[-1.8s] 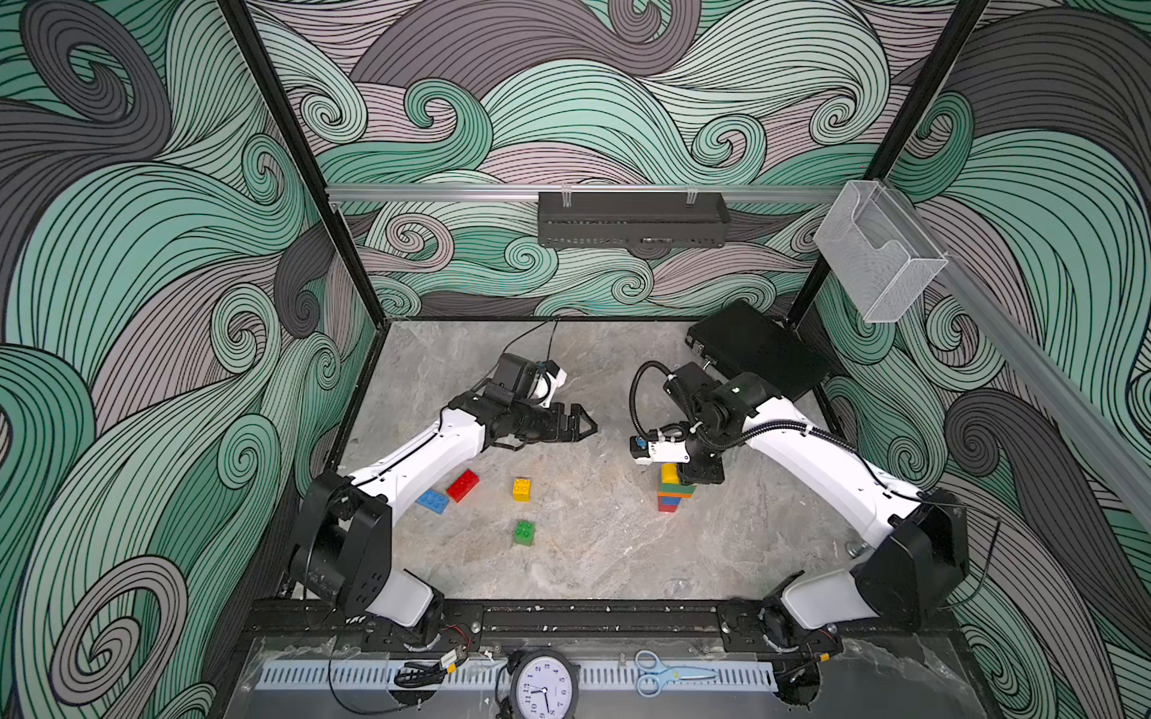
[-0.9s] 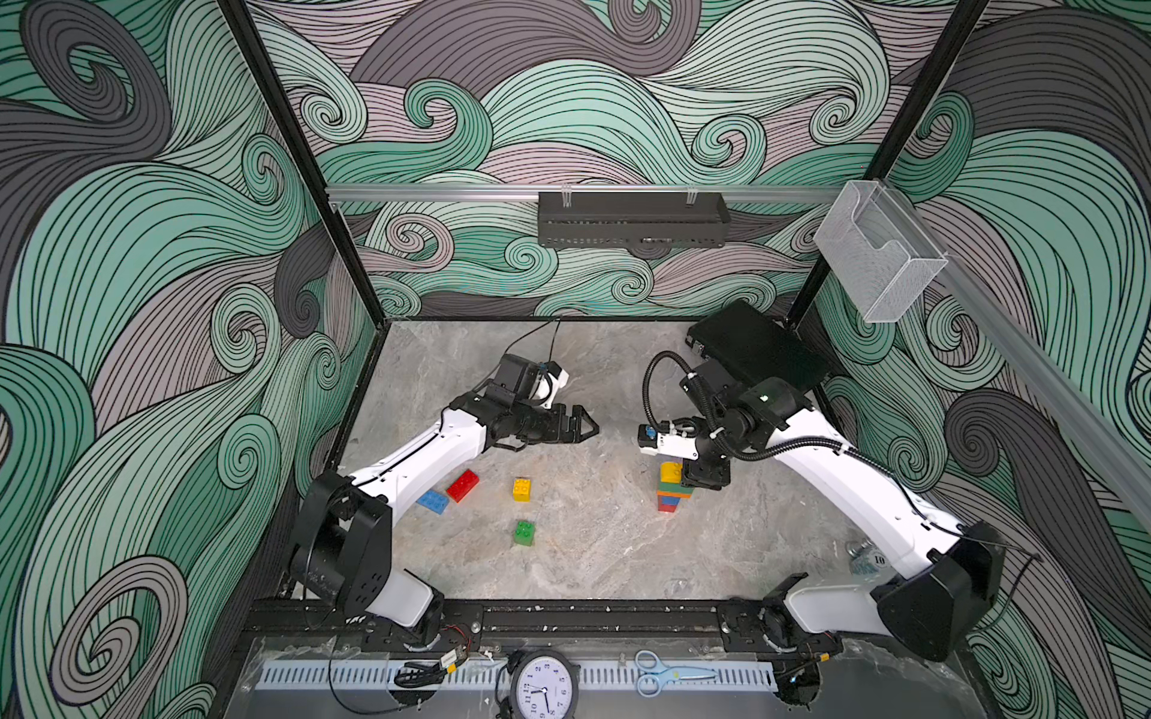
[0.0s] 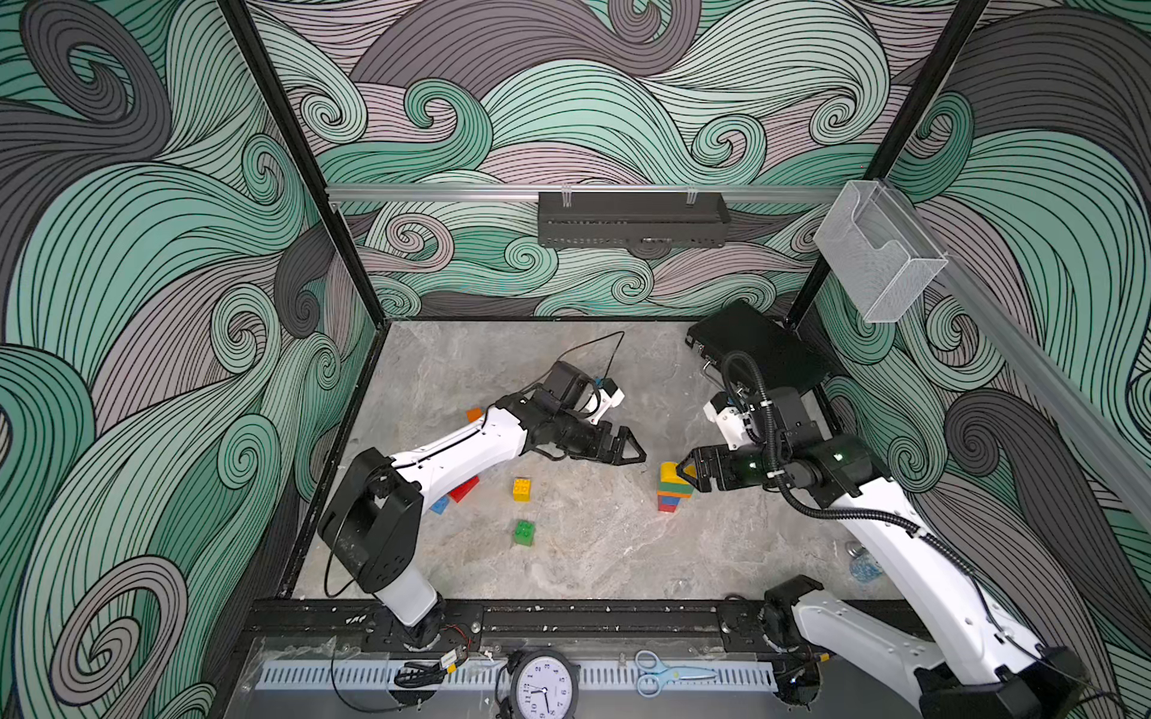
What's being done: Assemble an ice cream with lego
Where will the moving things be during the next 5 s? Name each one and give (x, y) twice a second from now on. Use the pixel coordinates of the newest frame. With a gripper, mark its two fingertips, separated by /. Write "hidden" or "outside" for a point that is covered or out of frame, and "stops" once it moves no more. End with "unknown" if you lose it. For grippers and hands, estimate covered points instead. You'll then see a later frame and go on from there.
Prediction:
robot's left gripper: (612, 454)/(644, 459) (632, 461)/(665, 467) (642, 463)/(672, 467) (650, 467)/(676, 472) (650, 470)/(674, 474) (651, 468)/(677, 472) (658, 470)/(679, 473) stops

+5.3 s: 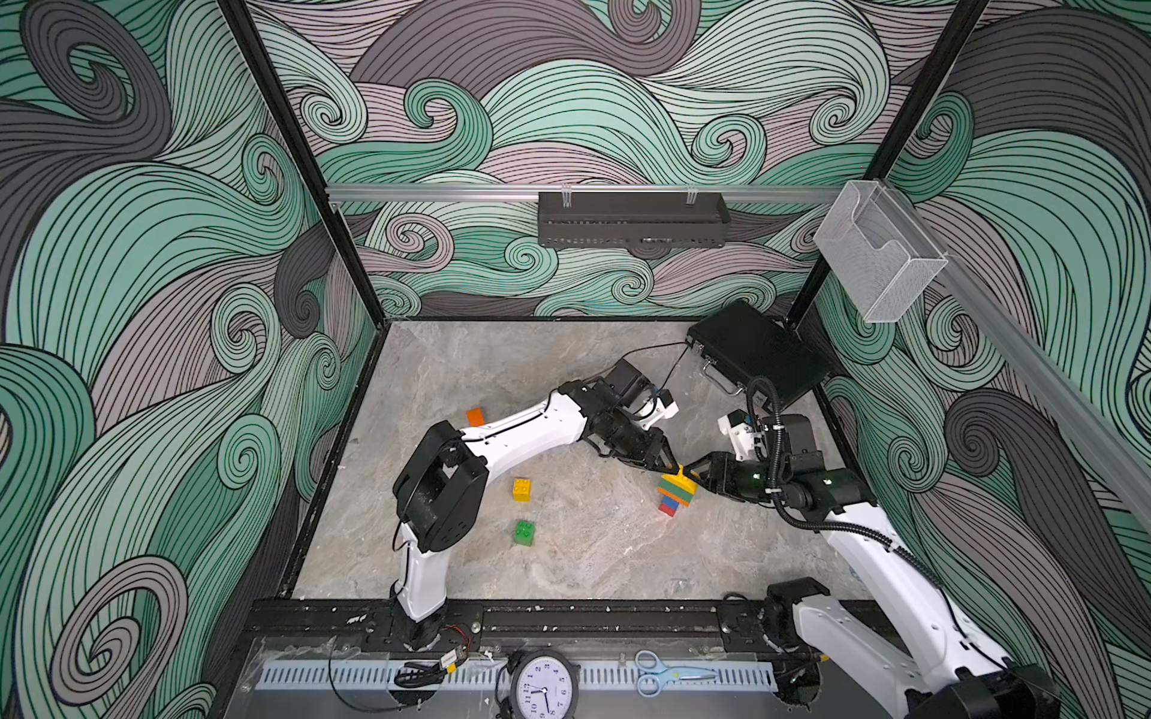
robot's left gripper: (664, 473)/(675, 475) (665, 473)/(675, 475) (665, 471)/(677, 474) (662, 470)/(678, 473) (654, 467)/(677, 472) (639, 458)/(663, 463) (629, 458)/(655, 462) (607, 452)/(633, 455) (605, 457)/(630, 459) (598, 457)/(624, 459) (586, 457)/(612, 459)
robot's right gripper: (684, 473)/(699, 478) (684, 473)/(698, 478) (684, 473)/(699, 478) (682, 468)/(698, 474) (681, 469)/(699, 474) (679, 464)/(699, 469) (678, 470)/(705, 470) (669, 489)/(701, 479) (664, 488)/(689, 474) (665, 485)/(679, 474) (662, 492)/(670, 480)

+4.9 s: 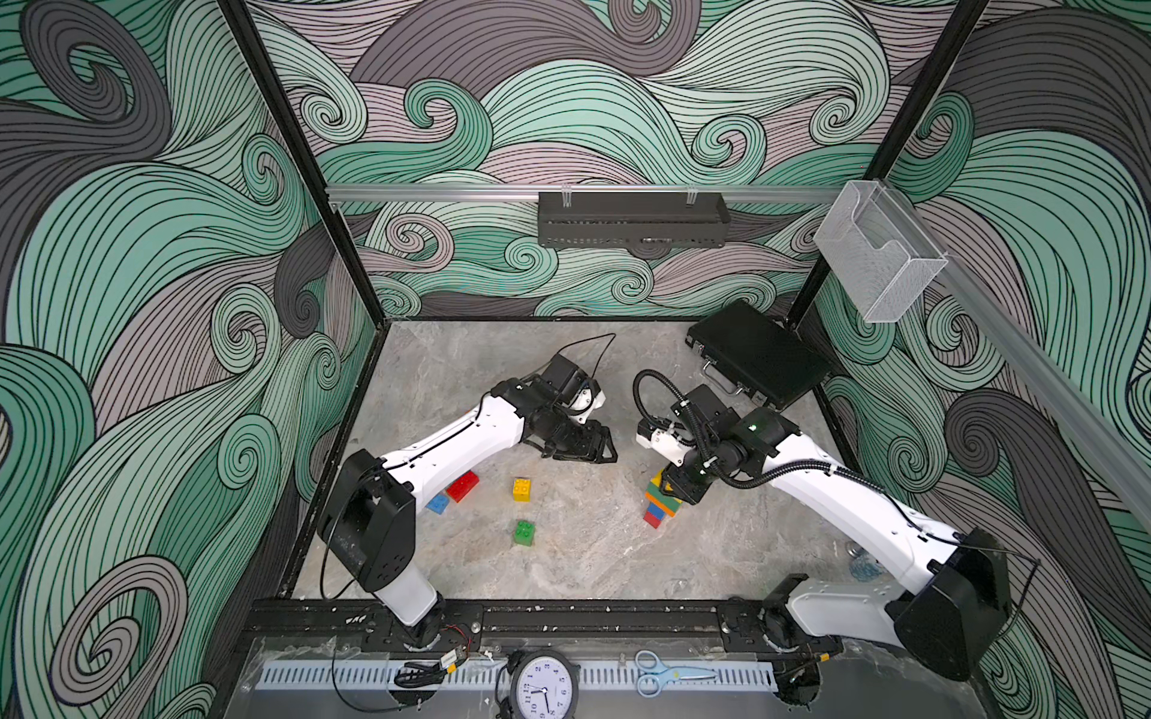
robot's left gripper: (590, 456)/(615, 459) (556, 456)/(583, 456) (550, 450)/(579, 449) (548, 450)/(578, 448) (548, 451)/(578, 449) (546, 450)/(578, 448) stops
robot's right gripper: (662, 491)/(671, 480) (658, 502)/(660, 486) (659, 502)/(658, 485) (655, 493)/(654, 475) (655, 496)/(653, 470) (656, 496)/(654, 456) (656, 469)/(684, 423) (646, 472)/(692, 449) (636, 482)/(684, 465) (630, 487)/(677, 471) (630, 489)/(676, 475)

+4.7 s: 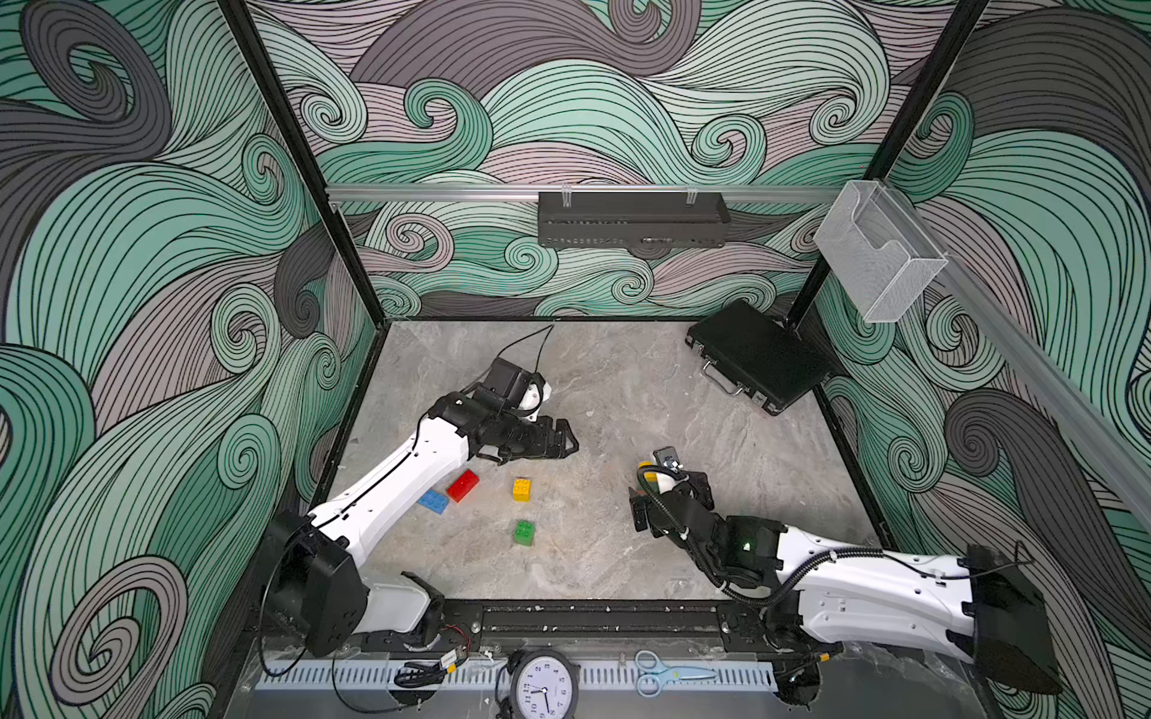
multicoloured lego ice cream stack: (651, 484) (651, 484) (652, 484) (656, 482) (666, 474) (673, 475) (676, 483) (678, 490) stops
robot's right gripper: (630, 490)/(677, 474) (630, 490)/(676, 476) (633, 486)/(671, 476) (638, 485)/(669, 477) (652, 471)/(685, 463) (656, 465)/(687, 458) (660, 471)/(689, 465) (662, 485)/(689, 479) (662, 493)/(688, 487) stops

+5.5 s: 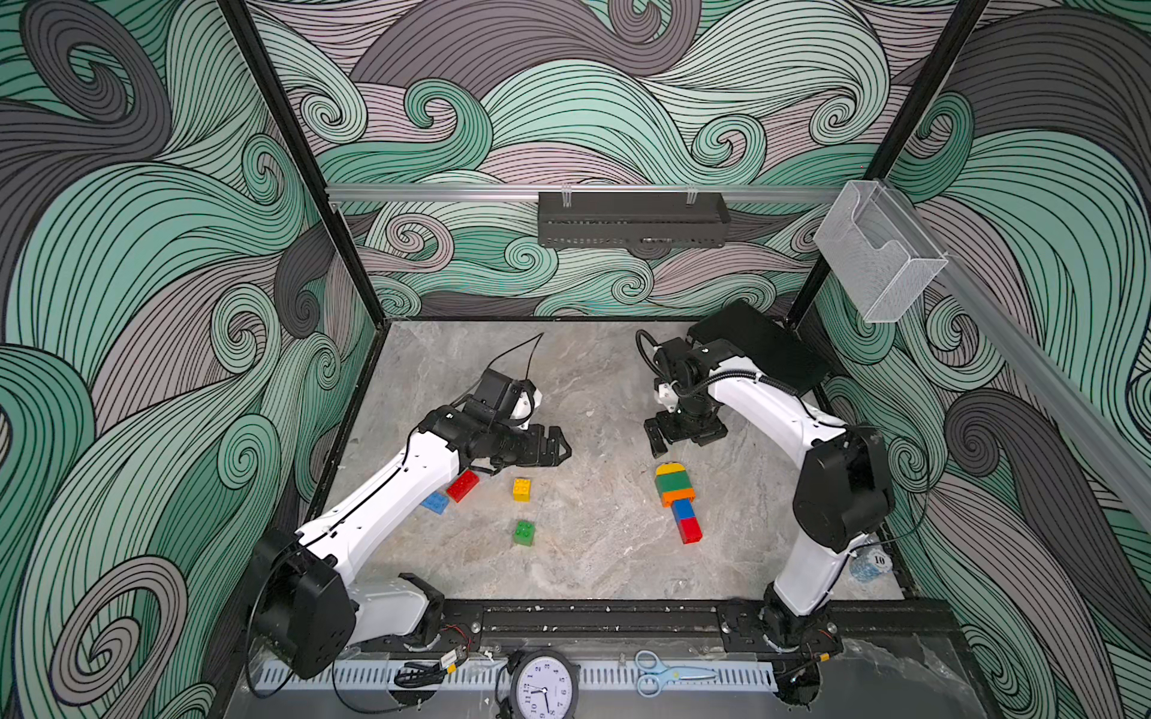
small yellow lego brick: (522, 489) (522, 489) (522, 489) (528, 487) (540, 484) (550, 474) stops
small green lego brick: (523, 532) (523, 532) (523, 532) (523, 532) (523, 532) (523, 532) (523, 532) (523, 532) (524, 532) (528, 531) (542, 493)
robot's left gripper: (530, 454)/(569, 452) (505, 448)/(546, 445) (500, 475)/(532, 469) (508, 495)/(532, 492) (535, 487)/(549, 485) (538, 481)/(565, 479) (515, 505)/(548, 502) (508, 539)/(542, 539) (516, 533)/(542, 534) (523, 530)/(536, 531) (553, 477)/(566, 476)
robot's right gripper: (655, 456)/(698, 445) (638, 442)/(680, 430) (630, 447)/(670, 437) (635, 452)/(676, 444) (637, 452)/(679, 445) (639, 455)/(681, 447) (642, 459)/(684, 451) (645, 458)/(687, 451) (648, 458)/(690, 452) stops

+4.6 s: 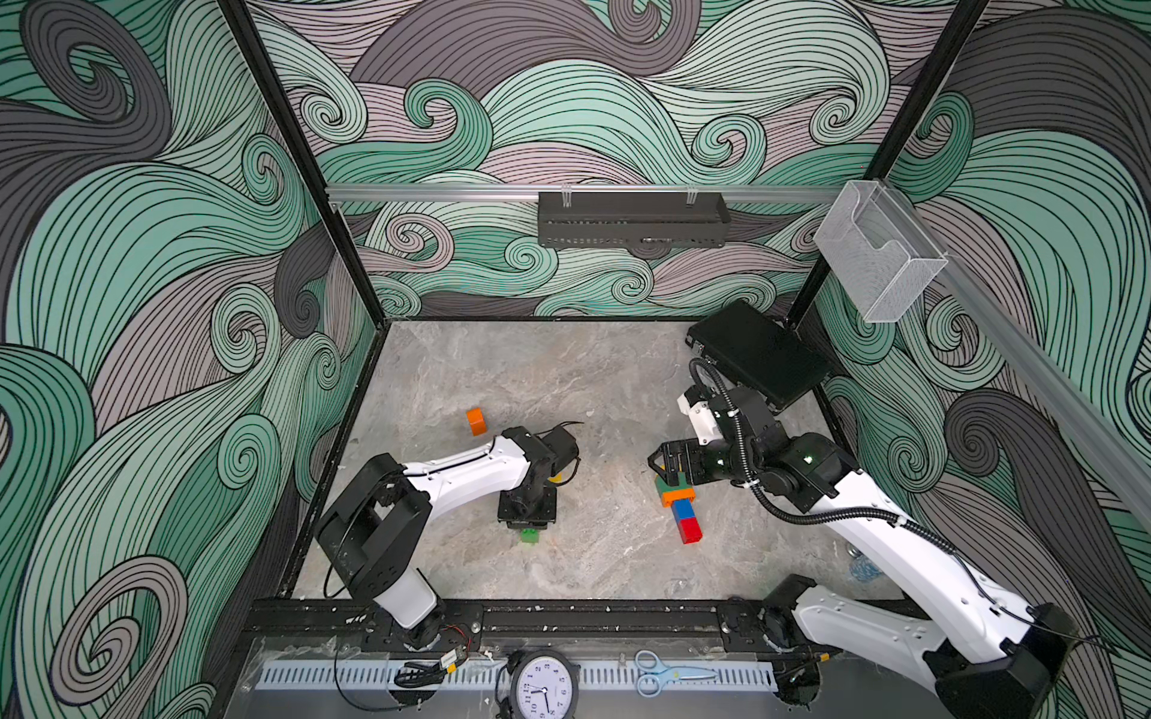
small green lego brick: (529, 530) (545, 484) (551, 459) stops
robot's left gripper: (524, 529)/(537, 529) (554, 470)/(568, 468) (545, 458)/(558, 455) (546, 462)/(558, 459) stops

